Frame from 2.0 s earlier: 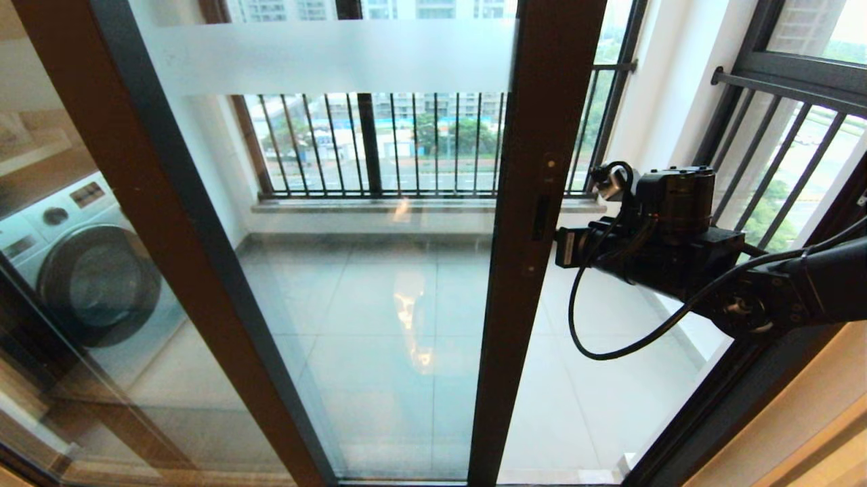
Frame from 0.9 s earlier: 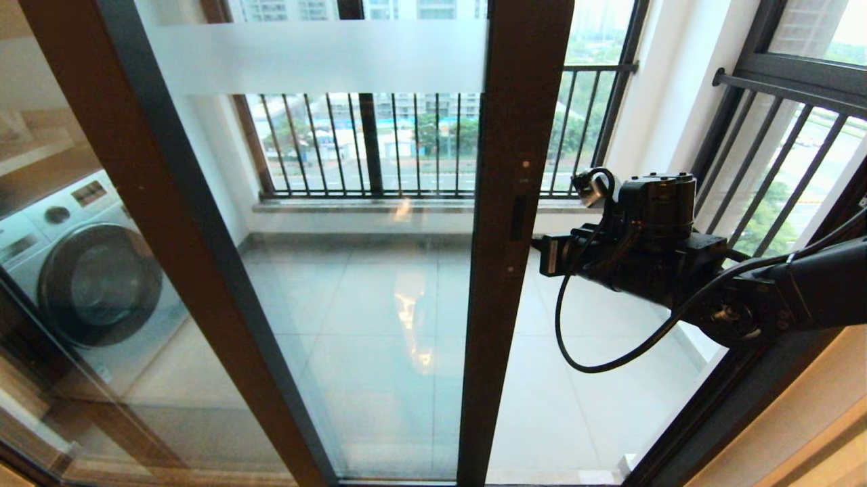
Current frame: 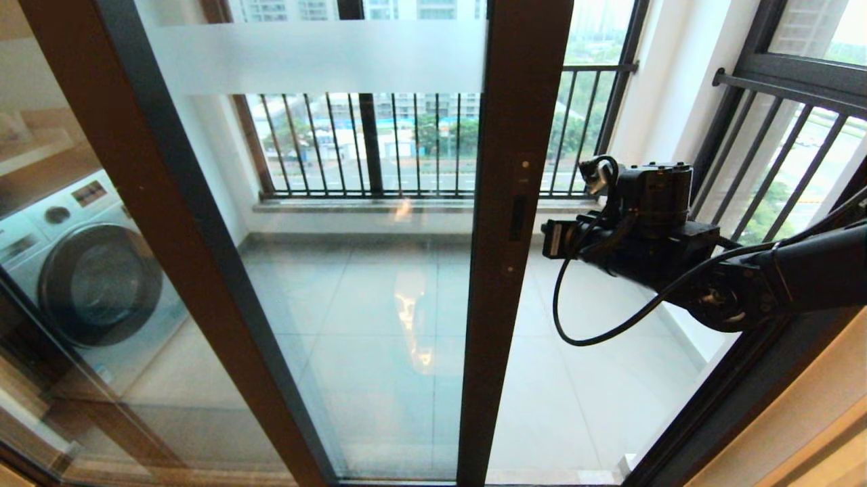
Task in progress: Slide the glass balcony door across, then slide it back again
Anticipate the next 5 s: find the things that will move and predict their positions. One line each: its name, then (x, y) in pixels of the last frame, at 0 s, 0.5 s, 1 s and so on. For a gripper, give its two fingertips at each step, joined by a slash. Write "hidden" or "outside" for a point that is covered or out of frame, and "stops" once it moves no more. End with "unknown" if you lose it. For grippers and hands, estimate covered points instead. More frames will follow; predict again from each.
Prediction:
dark-framed sliding glass door: (358, 227) (358, 227) (355, 227) (350, 227) (344, 227) (332, 227) stops
right gripper: (540, 229)/(545, 225) (533, 222)/(536, 218) (529, 223)/(531, 219) (522, 226)/(525, 221) (514, 228)/(517, 224) (500, 231)/(504, 227) (525, 220)/(529, 216) (601, 216)/(607, 212) (696, 226)/(704, 222) outside outside

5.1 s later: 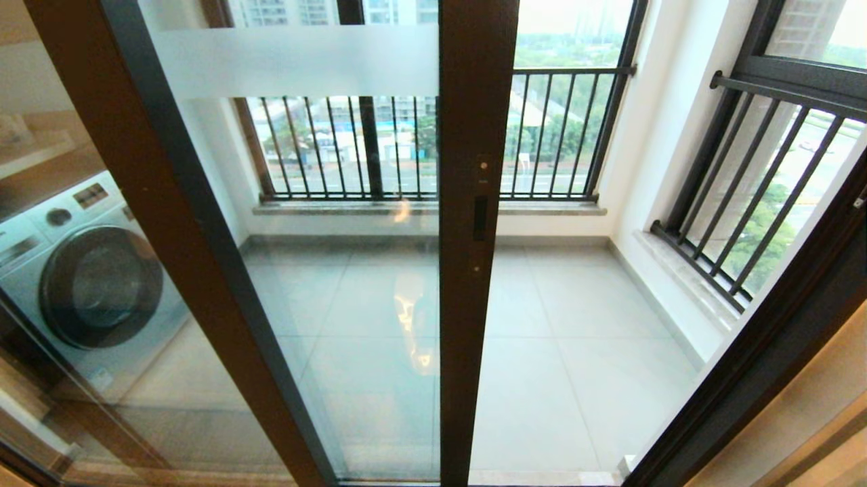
left gripper: outside outside outside outside (283, 218)/(278, 211) (413, 214)/(407, 209) (532, 228)/(527, 225) (541, 228)/(536, 226) (537, 225)/(532, 222) (533, 226)/(527, 223) (530, 231)/(524, 228)

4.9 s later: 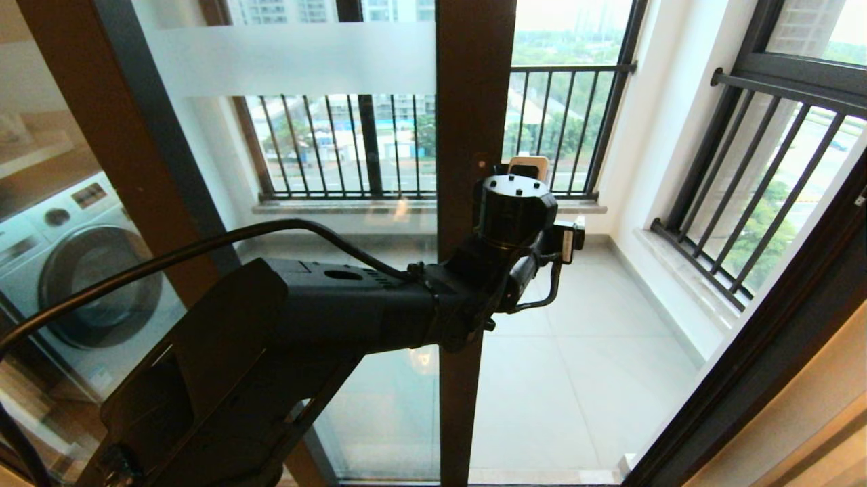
dark-framed sliding glass door: (328, 227) (324, 229) (314, 229) (301, 230) (282, 230) (271, 230) (269, 231) (265, 231) (259, 233) (253, 234) (244, 235)
left gripper: (530, 230)/(524, 227) (530, 234)/(524, 231) (519, 226)/(514, 223) (506, 217)/(501, 215) (478, 209)/(472, 207) (463, 207)/(457, 204) (455, 209)/(449, 206) (448, 210)/(442, 207) (439, 207)/(434, 204) (431, 207)/(426, 204) (416, 206)/(410, 203)

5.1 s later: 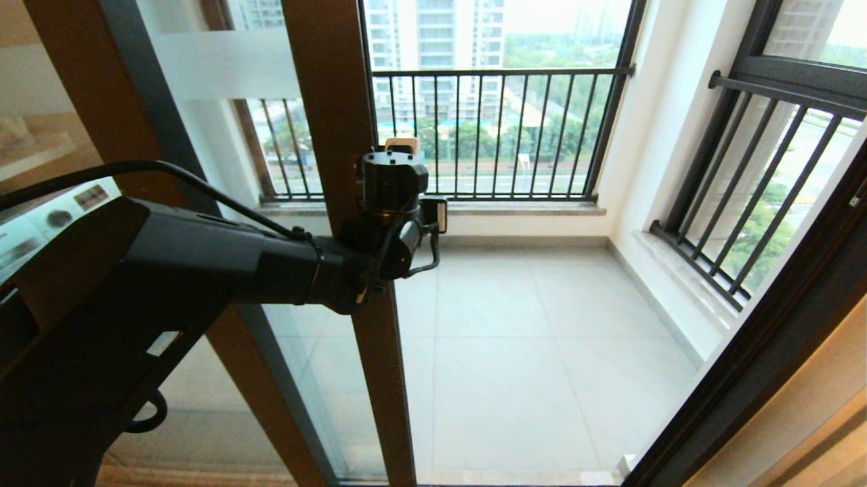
dark-framed sliding glass door: (241, 235) (231, 235) (226, 235) (224, 235) (224, 235) (221, 235) (212, 237) (206, 238) (200, 238) (194, 239) (189, 240)
left gripper: (412, 206)/(406, 203) (400, 198)/(395, 195) (391, 199)/(386, 196) (383, 200)/(378, 198) (377, 201)/(372, 199) (373, 202)/(367, 199) (360, 198)/(354, 195) (349, 197)/(343, 194) (339, 197)/(333, 194) (329, 196)/(323, 193) (322, 196)/(317, 193)

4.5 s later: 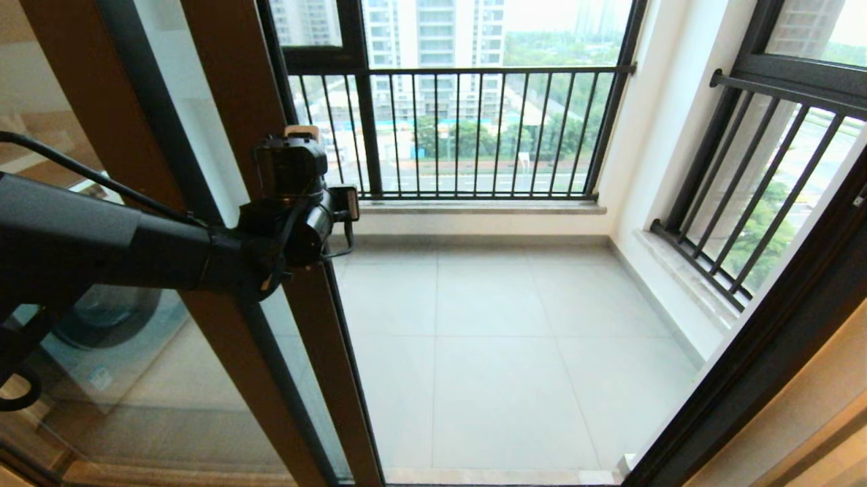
dark-framed sliding glass door: (194, 239) (188, 240) (183, 241) (178, 242) (173, 242) stops
left gripper: (328, 196)/(322, 193) (322, 196)/(316, 193) (315, 196)/(310, 193) (310, 196)/(305, 193) (309, 193)/(304, 191) (308, 193)/(302, 190) (276, 225)/(272, 221) (253, 277)/(250, 270) (280, 260)/(277, 254) (307, 244)/(303, 238) (315, 237)/(311, 232)

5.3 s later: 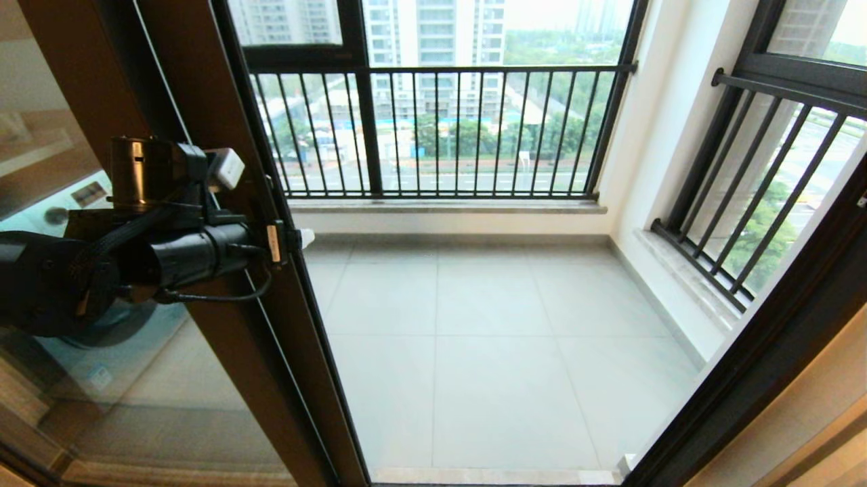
dark-framed sliding glass door: (171, 242) (171, 242) (171, 242) (171, 242) (171, 242) (172, 242) (173, 242) (175, 242) (179, 242) (186, 241) (190, 240)
left gripper: (314, 237)/(310, 231) (320, 233)/(316, 228) (322, 224)/(318, 219) (327, 223)/(323, 218) (330, 220)/(326, 214) (333, 216)/(329, 211) (337, 217)/(333, 212) (340, 220)/(336, 214) (347, 221)/(343, 216) (358, 226)/(354, 220) (363, 226)/(359, 221)

